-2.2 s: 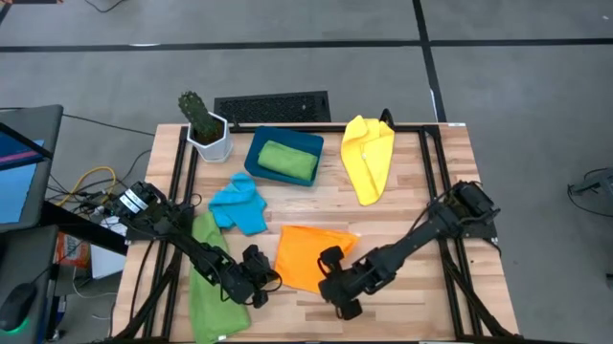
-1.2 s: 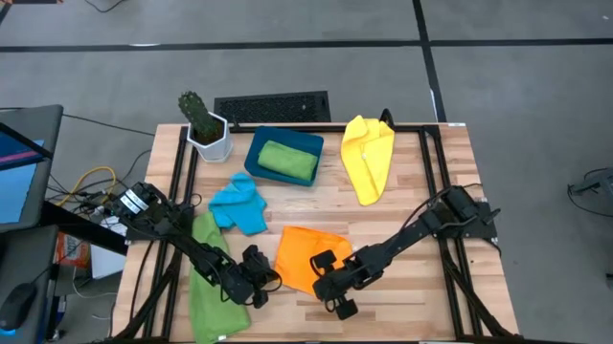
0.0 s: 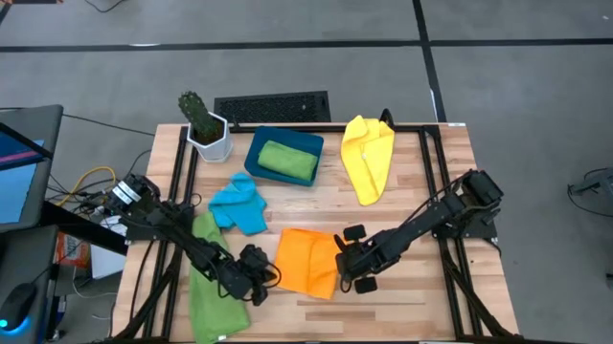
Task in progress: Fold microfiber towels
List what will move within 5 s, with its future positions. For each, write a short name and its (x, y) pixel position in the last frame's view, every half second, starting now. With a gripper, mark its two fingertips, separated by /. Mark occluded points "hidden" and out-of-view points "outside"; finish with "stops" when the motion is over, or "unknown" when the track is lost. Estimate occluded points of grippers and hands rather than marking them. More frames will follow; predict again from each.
robot's left gripper: (276, 277)/(276, 277) (280, 270)/(280, 270) (281, 269)/(281, 269) (281, 267)/(281, 267) stops
robot's right gripper: (350, 265)/(348, 256) (350, 259)/(349, 254) (337, 251)/(336, 250) (355, 267)/(353, 260) (353, 261)/(352, 252) (342, 253)/(342, 251) (329, 242)/(329, 238) (320, 243)/(316, 233) (318, 247)/(312, 237) stops

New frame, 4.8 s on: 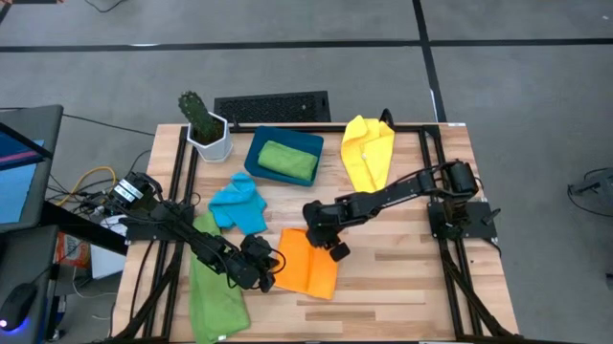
robot's left gripper: (279, 263)/(279, 263) (279, 263)/(279, 263) (279, 263)/(279, 263) (278, 264)/(278, 264) (277, 264)/(277, 264) (277, 263)/(277, 263) (290, 249)/(290, 249) (297, 251)/(297, 251) stops
robot's right gripper: (316, 246)/(310, 236) (315, 247)/(310, 239) (316, 246)/(311, 239) (316, 247)/(311, 240) (318, 243)/(317, 242) (323, 244)/(323, 244) (325, 245)/(325, 245) (328, 246)/(327, 245) (323, 241)/(322, 237) (327, 264)/(327, 260) (321, 293)/(321, 292)

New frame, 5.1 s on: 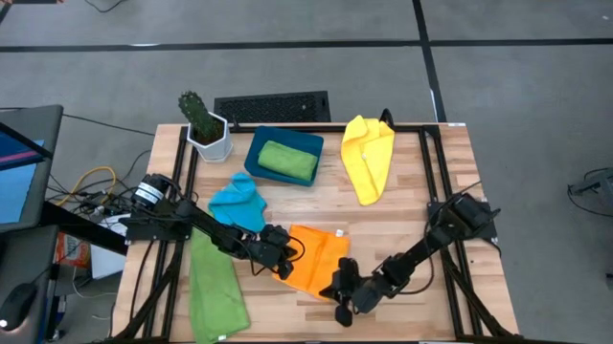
robot's left gripper: (296, 253)/(296, 253) (297, 254)/(297, 254) (296, 254)/(296, 254) (297, 255)/(297, 255) (298, 253)/(298, 253) (298, 252)/(298, 252) (298, 255)/(298, 255) (301, 259)/(301, 259) (303, 255)/(303, 255) (300, 255)/(300, 255) (271, 276)/(271, 276)
robot's right gripper: (320, 295)/(320, 294) (319, 295)/(319, 294) (312, 287)/(312, 286) (309, 286)/(310, 284) (315, 290)/(315, 289) (310, 296)/(310, 295) (313, 298)/(313, 297) (308, 297)/(309, 295) (322, 303)/(323, 301) (327, 308)/(327, 306) (346, 300)/(347, 298)

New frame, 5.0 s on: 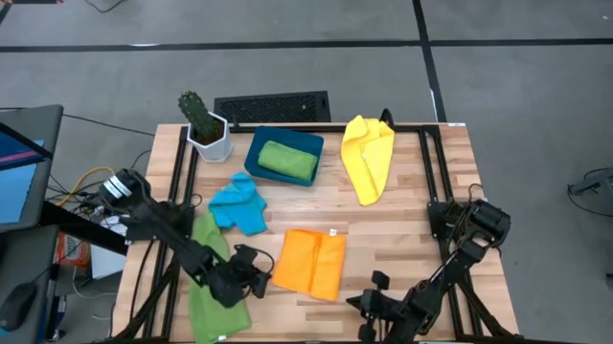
orange microfiber towel: (309, 264) (310, 264) (312, 264) (315, 263) (316, 263) (316, 263) (318, 264) (321, 264) (323, 265) (326, 265) (329, 265)
robot's left gripper: (271, 276)/(271, 276) (274, 276)/(280, 281) (277, 280)/(279, 281) (285, 281)/(285, 281) (284, 282)/(284, 282) (287, 287)/(287, 287) (300, 279)/(300, 279) (306, 277)/(306, 277) (309, 274)/(309, 274) (314, 282)/(314, 282) (326, 278)/(326, 278)
robot's right gripper: (346, 300)/(347, 298) (347, 300)/(348, 298) (345, 297)/(346, 296) (321, 286)/(321, 285) (324, 292)/(324, 291) (321, 293)/(321, 292) (324, 291)/(324, 290) (334, 292)/(334, 291) (341, 276)/(341, 275) stops

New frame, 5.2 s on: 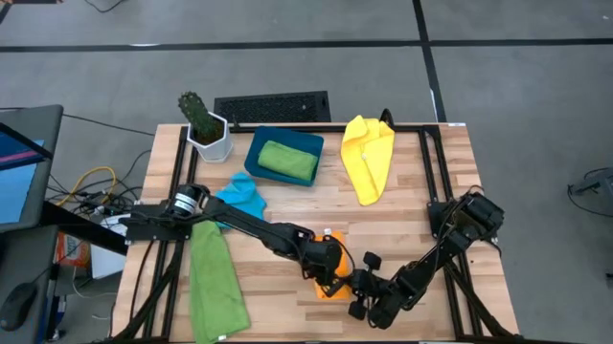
robot's left gripper: (332, 282)/(332, 282) (333, 279)/(333, 279) (333, 279)/(333, 279) (333, 290)/(333, 290) (338, 293)/(338, 293) (341, 292)/(342, 293) (346, 291)/(350, 294) (345, 289)/(350, 295) (300, 266)/(303, 270) (295, 279)/(295, 279) (319, 267)/(319, 267)

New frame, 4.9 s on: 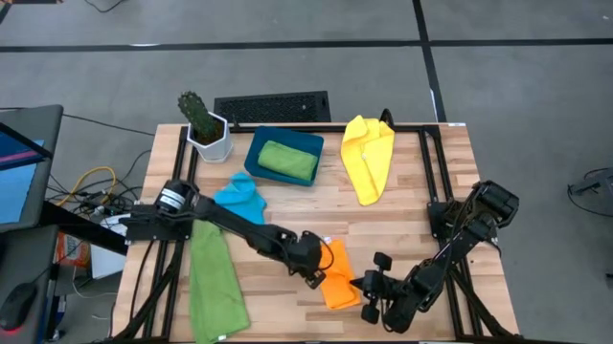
orange microfiber towel: (334, 273) (335, 273) (335, 273) (341, 280) (342, 279) (343, 281) (345, 280) stops
robot's left gripper: (314, 269)/(314, 269) (331, 251)/(331, 251) (336, 251)/(336, 251) (340, 267)/(340, 267) (344, 255)/(344, 255) (345, 259)/(345, 259) (345, 255)/(345, 255) (349, 242)/(349, 242) (345, 248)/(345, 248) (344, 250)/(344, 250) (350, 254)/(350, 254)
robot's right gripper: (350, 283)/(351, 281) (349, 283)/(350, 282) (350, 299)/(351, 298) (357, 306)/(357, 305) (357, 305)/(357, 304) (343, 302)/(343, 300) (337, 309)/(337, 308) (336, 307)/(337, 306) (337, 308)/(337, 307) (336, 309)/(336, 308) (342, 293)/(342, 293)

